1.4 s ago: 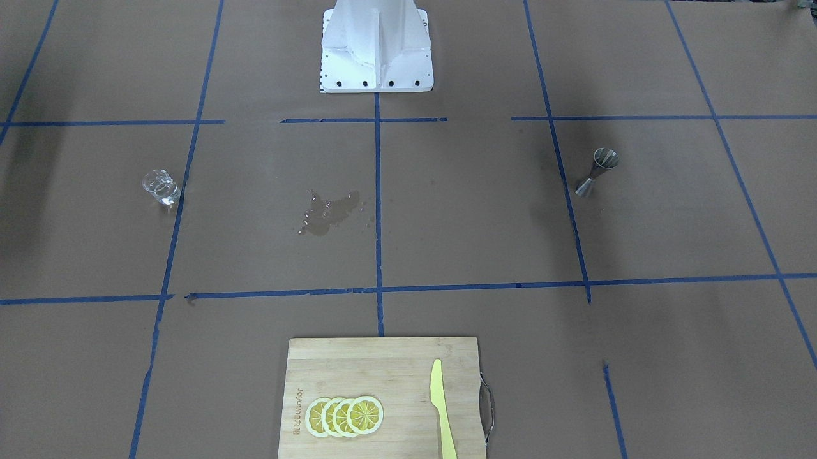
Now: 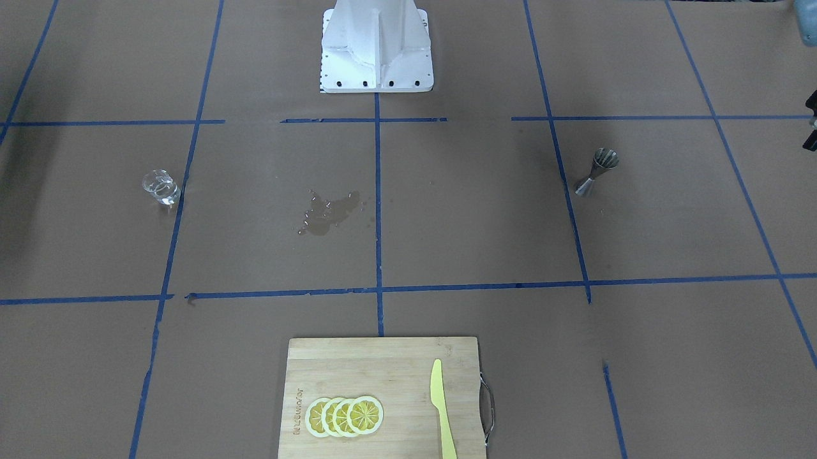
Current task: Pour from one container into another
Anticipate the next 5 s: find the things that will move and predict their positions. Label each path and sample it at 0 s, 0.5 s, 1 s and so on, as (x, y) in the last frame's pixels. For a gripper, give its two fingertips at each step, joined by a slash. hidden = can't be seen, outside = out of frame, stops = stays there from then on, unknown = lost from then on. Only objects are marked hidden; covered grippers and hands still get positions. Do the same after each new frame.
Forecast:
robot's left gripper: outside/(810, 152) (816, 148)/(748, 129) (753, 147)/(693, 139) (722, 149)/(666, 149) (693, 159)/(641, 162) (655, 166)/(608, 166) (638, 169)/(594, 167) (628, 173)/(584, 171) (624, 176)/(581, 174) (618, 179)/(580, 177) (615, 180)/(581, 179)

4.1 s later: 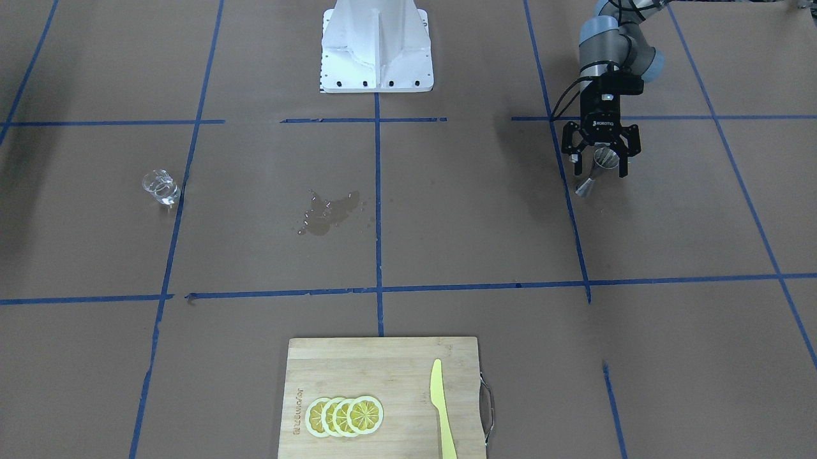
steel double-cone jigger: (597, 171) (597, 171) (597, 171) (597, 171) (597, 171) (597, 171) (597, 171) (594, 160) (589, 148) (585, 137) (547, 145)
robot's left gripper: (623, 177)/(580, 175) (616, 180)/(581, 178) (614, 181)/(581, 179) (606, 184)/(576, 182) (609, 184)/(582, 183) (610, 184)/(583, 182) (605, 185)/(584, 183) (600, 185)/(590, 184) (603, 175)/(593, 174) (588, 155)/(578, 152) (567, 157)/(558, 152)

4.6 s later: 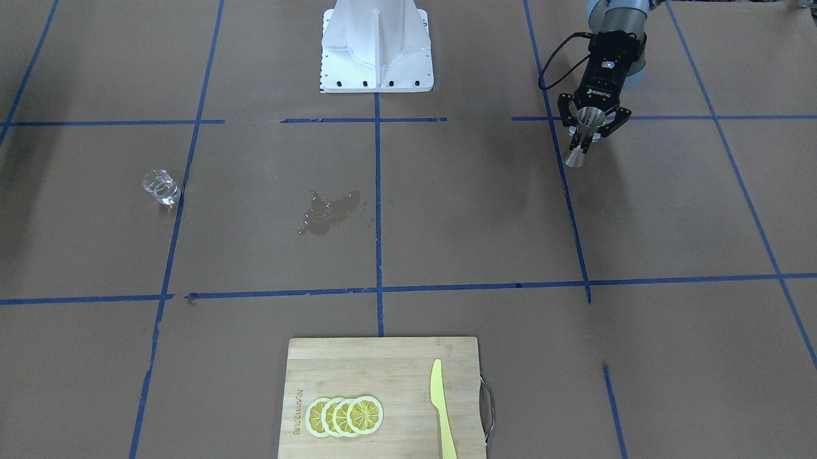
steel double-cone jigger: (585, 135) (542, 147) (499, 158) (448, 162) (380, 141) (364, 138) (358, 137) (361, 138) stops
robot's left gripper: (584, 153)/(574, 150) (568, 160)/(558, 154) (526, 185)/(520, 176) (438, 181)/(435, 171) (373, 160)/(369, 150) (354, 157)/(351, 147) (353, 157)/(350, 148) (356, 158)/(353, 148) stops
robot's right gripper: outside outside outside outside outside outside (3, 174)/outside (91, 166)/(43, 163) (136, 173)/(89, 169) (155, 176)/(107, 170) (162, 186)/(114, 183)

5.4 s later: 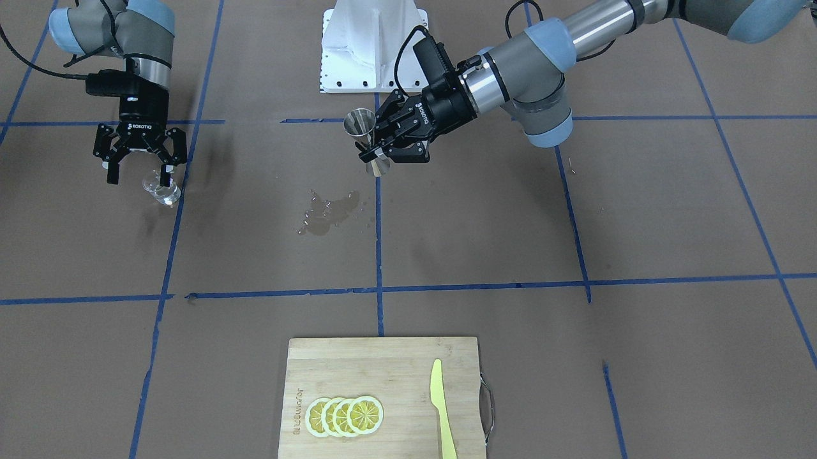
robot's right gripper: (162, 188)/(114, 185) (171, 192)/(123, 189) (179, 199)/(132, 196) (175, 205)/(128, 200) (176, 204)/(131, 200) (178, 203)/(134, 200) (180, 201)/(136, 198) (180, 200)/(139, 198) (173, 203)/(146, 201) (172, 202)/(147, 201) (169, 197)/(143, 195)

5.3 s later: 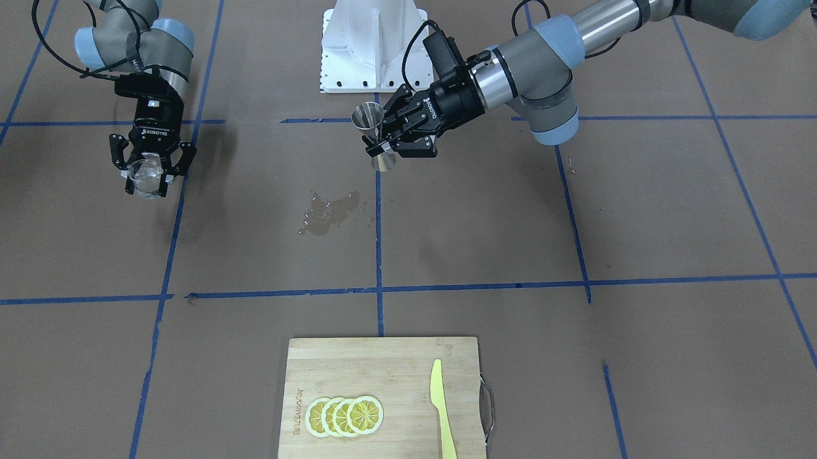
steel double-cone jigger: (374, 134) (377, 133) (384, 139) (388, 146) (389, 151) (389, 156) (379, 155) (365, 152) stops
small clear glass cup: (148, 177) (164, 174) (178, 166) (202, 156) (234, 149) (266, 142) (266, 147) (255, 155) (265, 150) (281, 142) (296, 133)
robot's left gripper: (368, 152)/(365, 143) (372, 151)/(369, 142) (376, 155)/(374, 147) (386, 169)/(384, 160) (386, 173)/(383, 165) (386, 174)/(384, 166) (379, 176)/(377, 168) (363, 170)/(361, 162) stops
robot's right gripper: (160, 197)/(131, 194) (172, 196)/(142, 193) (194, 188)/(162, 185) (207, 175)/(175, 173) (237, 168)/(205, 167) (286, 163)/(254, 160) (281, 173)/(249, 171) (265, 181)/(232, 179) (275, 178)/(242, 174) (291, 170)/(259, 165) (307, 155)/(279, 149)

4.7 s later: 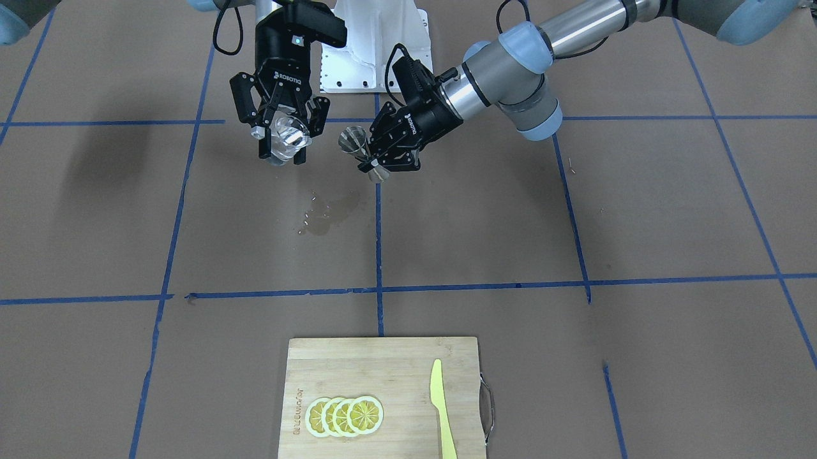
small clear glass cup: (287, 139) (303, 130) (318, 121) (325, 116) (325, 117) (323, 117) (322, 117) (321, 117) (324, 113) (326, 109) (296, 107)
robot's right gripper: (296, 165)/(265, 159) (311, 153)/(285, 146) (323, 148)/(299, 140) (333, 139)/(310, 129) (330, 141)/(310, 130) (328, 144)/(309, 131) (324, 143)/(309, 129) (324, 143)/(309, 128) (324, 143)/(310, 128) (347, 129)/(320, 120) (335, 106)/(301, 109)

